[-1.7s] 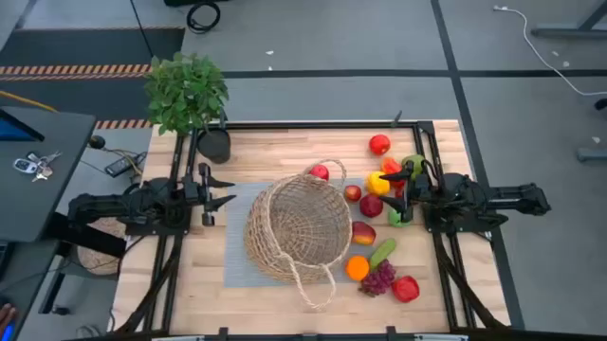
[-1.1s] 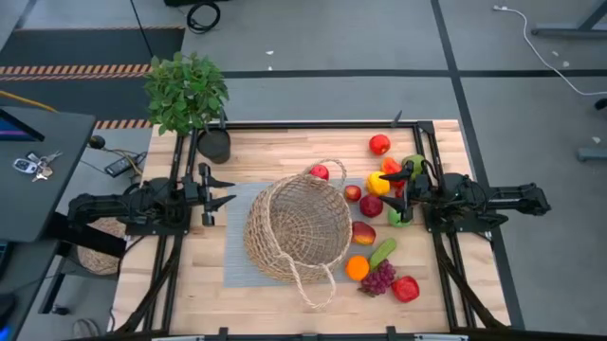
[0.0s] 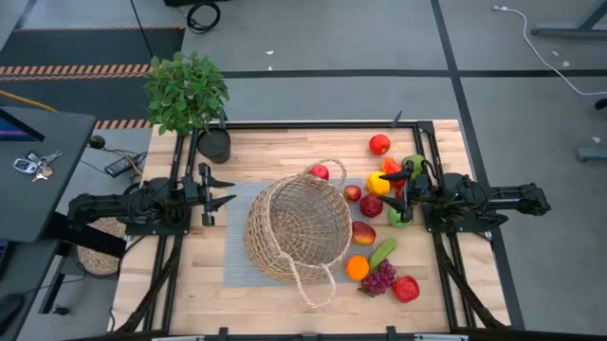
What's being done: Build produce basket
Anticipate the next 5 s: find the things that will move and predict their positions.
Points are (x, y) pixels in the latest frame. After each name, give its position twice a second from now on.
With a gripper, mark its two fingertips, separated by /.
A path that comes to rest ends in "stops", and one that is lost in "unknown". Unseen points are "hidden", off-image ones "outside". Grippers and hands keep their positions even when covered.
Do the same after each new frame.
robot's right gripper: (377, 196)/(378, 177) (377, 196)/(378, 177) (377, 196)/(378, 177) (377, 196)/(378, 177) (377, 196)/(378, 177) (377, 196)/(378, 177) (377, 196)/(378, 177) (390, 183)/(391, 163) (392, 165)/(398, 149) (391, 160)/(398, 147) (386, 165)/(399, 157)

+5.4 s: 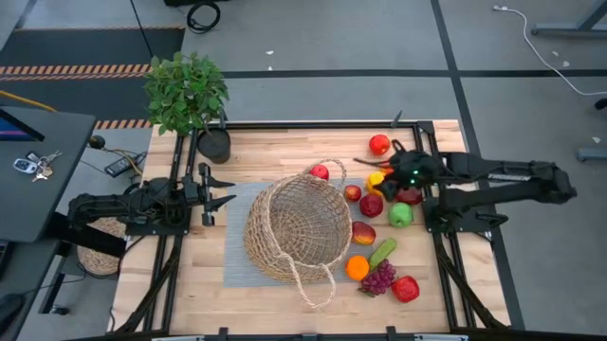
red-yellow mango: (361, 233) (361, 233) (361, 233) (361, 233) (362, 232) (363, 232) (363, 231) (358, 215) (353, 198) (348, 182) (337, 191)
robot's right gripper: (374, 189)/(385, 180) (374, 214)/(384, 199) (369, 242)/(374, 222) (365, 242)/(370, 219) (363, 242)/(370, 219) (358, 243)/(365, 221) (359, 241)/(365, 222) (357, 222)/(362, 198) (344, 207)/(348, 178) (343, 192)/(350, 164) (334, 202)/(337, 176)

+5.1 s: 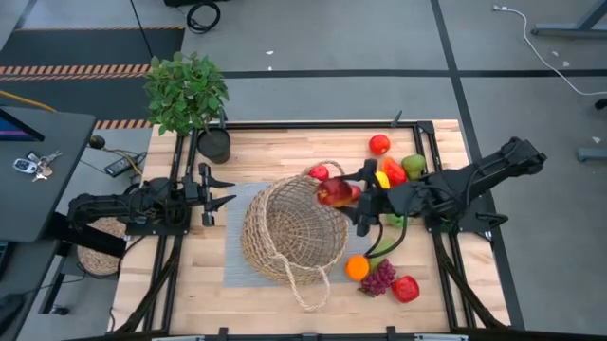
red-yellow mango: (335, 192) (328, 192) (323, 195) (321, 211) (324, 219) (328, 226) (337, 232) (339, 231) hidden hidden (268, 216)
robot's right gripper: (331, 204)/(334, 178) (326, 211)/(326, 183) (320, 212)/(316, 183) (322, 223)/(315, 196) (326, 233)/(318, 205) (332, 240)/(323, 214) (341, 240)/(332, 223) (342, 229)/(332, 228) (341, 223)/(333, 235) (339, 230)/(333, 207) (373, 263)/(368, 236)

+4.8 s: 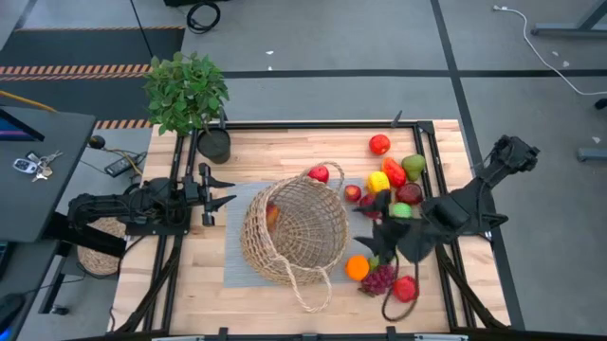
orange: (358, 268) (358, 268) (358, 268) (358, 268) (357, 266) (362, 262) (365, 253) (366, 241) (367, 229) (367, 226) (366, 223)
robot's right gripper: (355, 239)/(354, 212) (381, 279)/(374, 254) (365, 279)/(359, 254) (354, 283)/(348, 259) (352, 280)/(347, 258) (355, 276)/(351, 258) (365, 274)/(359, 252) (366, 259)/(361, 233) (361, 243)/(362, 222) (363, 237)/(362, 232) (359, 240)/(357, 237)

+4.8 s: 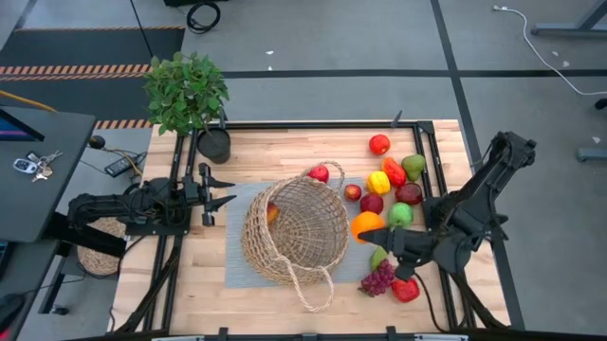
orange: (367, 227) (364, 217) (358, 215) (361, 230) (331, 234) (312, 244) (293, 254) (278, 263) (275, 267) stops
robot's right gripper: (360, 237)/(358, 236) (356, 236)/(356, 217) (351, 228)/(349, 204) (357, 242)/(349, 220) (323, 247)/(318, 226) (295, 239)/(292, 220) (304, 248)/(297, 224) (349, 247)/(339, 220) (389, 272)/(379, 248) (414, 308)/(397, 286) (410, 299)/(395, 276)

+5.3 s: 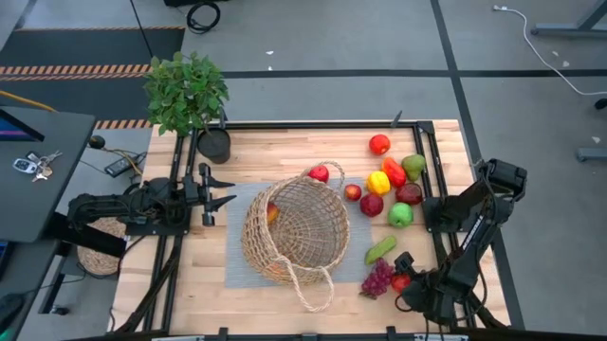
red pomegranate: (404, 284) (406, 283) (392, 269) (367, 246) (356, 231) (356, 230) (362, 234) (359, 237) (357, 234) (348, 222) (342, 229)
robot's right gripper: (411, 297)/(396, 275) (413, 297)/(398, 276) (392, 291)/(380, 265) (364, 265)/(353, 236) (351, 248)/(343, 215) (355, 251)/(345, 223) (358, 238)/(354, 234) (356, 240)/(351, 239) (353, 248)/(348, 220) (342, 243)/(338, 212) (331, 254)/(326, 224)

